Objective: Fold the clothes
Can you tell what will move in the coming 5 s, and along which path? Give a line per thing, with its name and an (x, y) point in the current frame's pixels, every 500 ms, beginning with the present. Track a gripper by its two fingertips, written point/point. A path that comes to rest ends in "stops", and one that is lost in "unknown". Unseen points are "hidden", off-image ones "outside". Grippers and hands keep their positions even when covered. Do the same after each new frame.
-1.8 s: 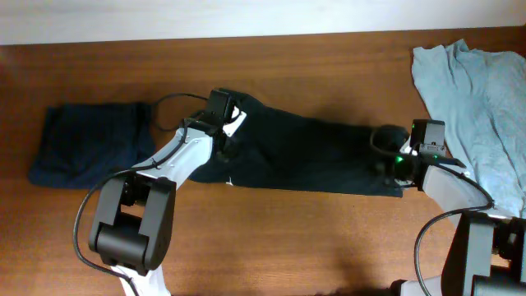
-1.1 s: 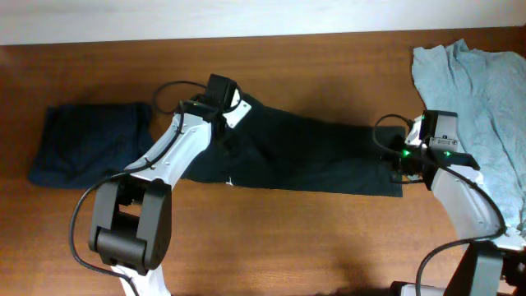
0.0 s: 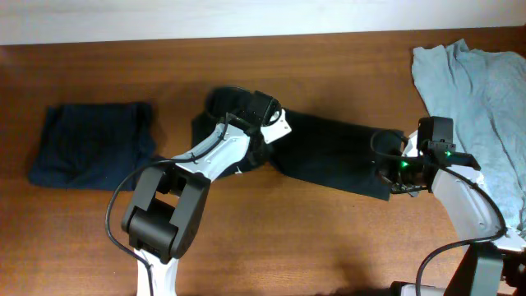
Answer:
black garment with white logo: (291, 147) (288, 148) (284, 149) (275, 150) (270, 150) (283, 154) (293, 157) stops
robot's left gripper: (257, 142)/(258, 143) (247, 145)/(249, 148) (236, 154)/(238, 157) (234, 147)/(237, 150) (207, 142)/(210, 143) (197, 142)/(201, 142) (214, 139)/(217, 139) (214, 139)/(217, 139) (213, 143)/(216, 144) (179, 135)/(185, 135) (196, 171)/(212, 171)
robot's right gripper: (380, 173)/(380, 174) (377, 187)/(378, 187) (400, 203)/(400, 203) (378, 175)/(379, 175) (353, 182)/(353, 182) (394, 199)/(394, 199) (347, 166)/(350, 167) (322, 174)/(322, 174) (329, 175)/(329, 175) (341, 169)/(343, 169) (377, 200)/(377, 200)

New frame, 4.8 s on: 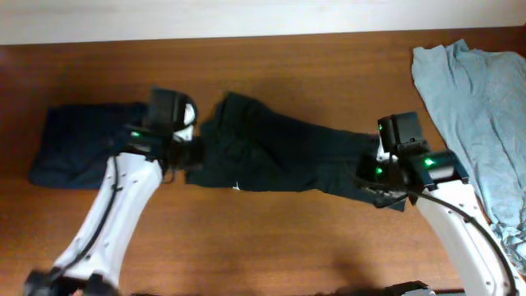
black garment with white logo: (291, 155) (294, 157) (307, 166) (313, 170) stops
robot's left gripper: (183, 153)/(200, 154) (198, 170)/(214, 170) (200, 170)/(219, 170) (215, 177)/(225, 178) (214, 189)/(218, 190) stops
robot's right gripper: (364, 179)/(368, 180) (377, 198)/(377, 198) (404, 219)/(404, 219) (394, 189)/(394, 189) (329, 176)/(330, 176) (310, 189)/(310, 189) (301, 190)/(301, 189) (308, 188)/(308, 187) (330, 164)/(330, 164) (327, 185)/(340, 183) (327, 184)/(335, 183)

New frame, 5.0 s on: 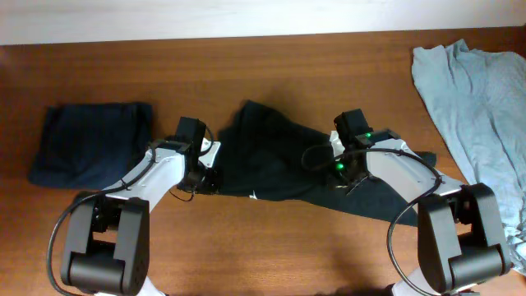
robot's left gripper: (213, 188)/(217, 188) (213, 188)/(217, 188) (213, 187)/(217, 188) (213, 187)/(217, 188) (213, 187)/(217, 188) (213, 187)/(217, 188) (213, 187)/(217, 187) (208, 185)/(213, 186) (207, 185)/(212, 185) (207, 185)/(212, 185) (194, 186)/(199, 185)
robot's right gripper: (328, 184)/(334, 184) (332, 187)/(334, 187) (327, 190)/(340, 190) (323, 189)/(333, 188) (331, 187)/(332, 186) (334, 167)/(334, 167) (329, 157)/(345, 155) (359, 180)/(360, 180) (387, 168)/(387, 168) (380, 194)/(381, 195) (377, 217)/(378, 217)

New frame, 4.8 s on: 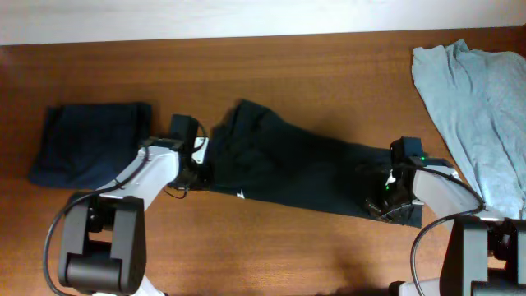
black garment with white logo: (311, 170) (307, 172) (303, 172) (303, 172) (304, 172) (303, 173) (302, 175) stops
robot's left gripper: (201, 184)/(206, 184) (193, 191)/(198, 190) (206, 122)/(224, 126) (248, 116)/(264, 124) (252, 119)/(262, 125) (256, 111)/(256, 111) (243, 138)/(243, 138) (243, 135)/(243, 135) (244, 134)/(244, 134) (236, 139)/(236, 139) (227, 147)/(232, 150)
robot's right gripper: (373, 214)/(374, 214) (386, 219)/(387, 220) (386, 174)/(401, 182) (409, 157)/(427, 171) (408, 146)/(428, 162) (406, 148)/(425, 164) (407, 148)/(426, 164) (404, 140)/(422, 152) (406, 149)/(406, 149) (419, 145)/(419, 145) (426, 182)/(426, 182)

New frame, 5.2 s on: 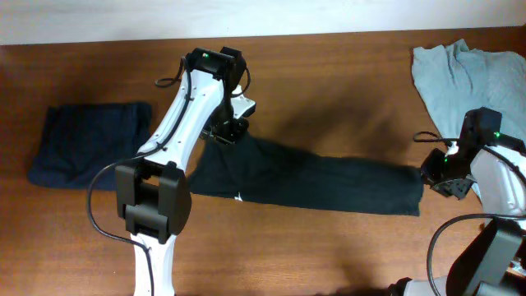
black garment with white logo: (298, 177) (298, 177) (296, 177) (297, 175) (309, 172) (327, 169) (321, 169) (310, 169) (313, 169) (315, 169) (349, 158)
robot's left gripper: (225, 148)/(231, 150) (221, 136)/(234, 142) (221, 135)/(236, 141) (222, 135)/(236, 140) (204, 129)/(217, 132) (183, 95)/(200, 98) stops
robot's right gripper: (423, 181)/(432, 187) (403, 172)/(427, 188) (397, 180)/(416, 197) (386, 182)/(387, 182) (448, 141)/(448, 141) (346, 140)/(347, 140) (282, 154)/(295, 155) (321, 137)/(341, 142) (354, 148)/(374, 151) (352, 157)/(353, 157) (374, 142)/(374, 142)

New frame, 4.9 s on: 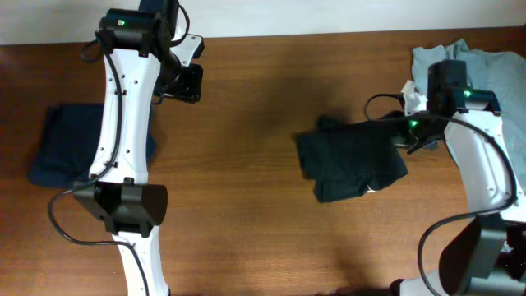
black garment with white logo: (352, 157) (338, 160) (330, 162) (330, 162) (329, 161) (329, 162) (330, 162) (330, 162) (330, 162) (338, 161) (345, 161)
robot's left gripper: (183, 95)/(200, 98) (183, 95)/(200, 98) (185, 94)/(202, 97) (243, 89)/(256, 98) (255, 101)/(267, 112) (262, 99)/(274, 111) (272, 127)/(285, 133) (285, 142)/(301, 146) (275, 131)/(293, 138) (274, 133)/(292, 141) (279, 129)/(299, 137)
robot's right gripper: (386, 140)/(386, 140) (317, 152)/(318, 152) (303, 159)/(313, 159) (342, 134)/(342, 134) (317, 133)/(317, 133) (350, 140)/(350, 140) (349, 154)/(375, 160) (347, 156)/(347, 156) (339, 166)/(339, 166) (344, 186)/(344, 186) (383, 161)/(385, 162)

